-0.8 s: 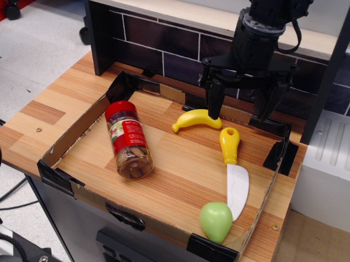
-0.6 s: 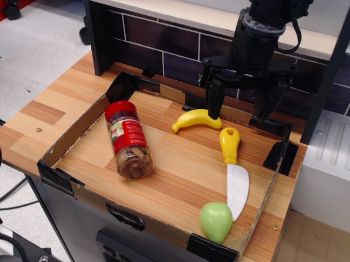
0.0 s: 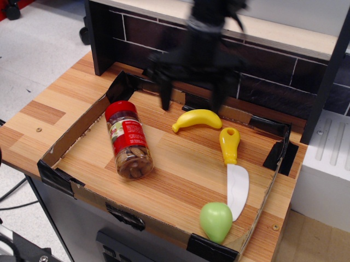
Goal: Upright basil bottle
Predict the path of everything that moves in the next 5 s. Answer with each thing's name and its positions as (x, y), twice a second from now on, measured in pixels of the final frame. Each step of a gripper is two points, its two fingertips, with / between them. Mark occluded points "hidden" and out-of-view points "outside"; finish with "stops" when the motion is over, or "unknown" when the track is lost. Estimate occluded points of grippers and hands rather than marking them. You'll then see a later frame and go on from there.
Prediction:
basil bottle with red cap: (129, 140) (129, 140) (129, 140) (129, 140) (129, 140) (131, 140) (131, 136) (130, 126) (135, 108) (131, 107) (131, 112)
black robot gripper: (166, 109)/(215, 112) (128, 96)/(178, 95) (101, 92)/(147, 88) (98, 104)/(141, 99) (101, 119)/(143, 112) (105, 124)/(145, 118) (105, 121)/(146, 115) (104, 105)/(146, 100) (109, 81)/(153, 77) (106, 80)/(151, 76) (106, 90)/(153, 87)

